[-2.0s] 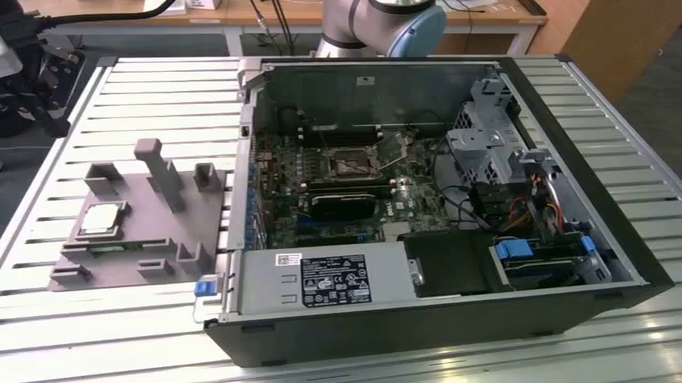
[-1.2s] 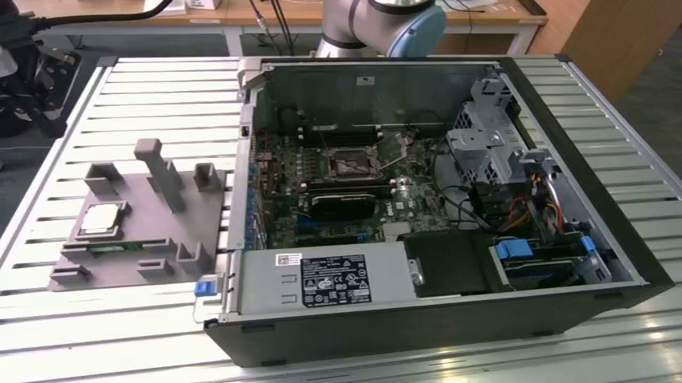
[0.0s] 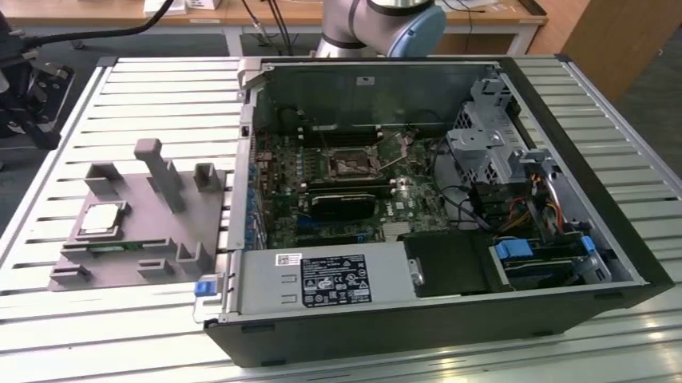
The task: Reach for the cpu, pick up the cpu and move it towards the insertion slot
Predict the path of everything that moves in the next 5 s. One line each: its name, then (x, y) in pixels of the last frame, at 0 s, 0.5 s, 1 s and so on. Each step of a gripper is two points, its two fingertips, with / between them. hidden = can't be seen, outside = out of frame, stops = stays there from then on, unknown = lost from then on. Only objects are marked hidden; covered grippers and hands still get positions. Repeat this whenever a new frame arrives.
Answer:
robot gripper: (0, 150)/(50, 147) (0, 157)/(55, 153) (3, 162)/(61, 159) (10, 167)/(69, 164) (17, 172)/(78, 168) (25, 176)/(86, 173) (32, 181)/(95, 178) (34, 186)/(96, 183) (37, 191)/(99, 187) (41, 195)/(102, 191) (46, 199)/(104, 196)

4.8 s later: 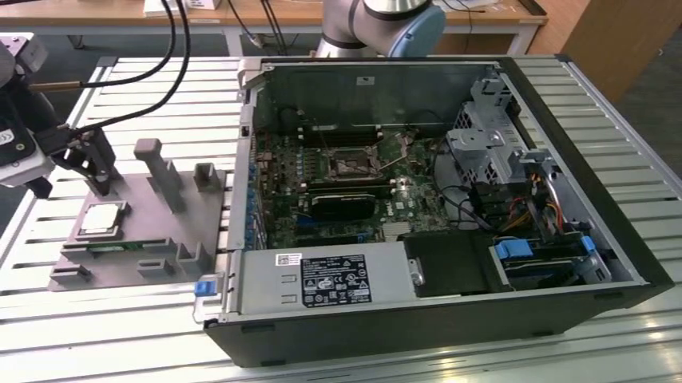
robot gripper: (44, 197)/(103, 194) (48, 202)/(107, 198) (52, 206)/(110, 202) (55, 210)/(113, 206) (58, 212)/(115, 209) (61, 215)/(117, 211) (64, 217)/(120, 214) (66, 219)/(121, 216) stops

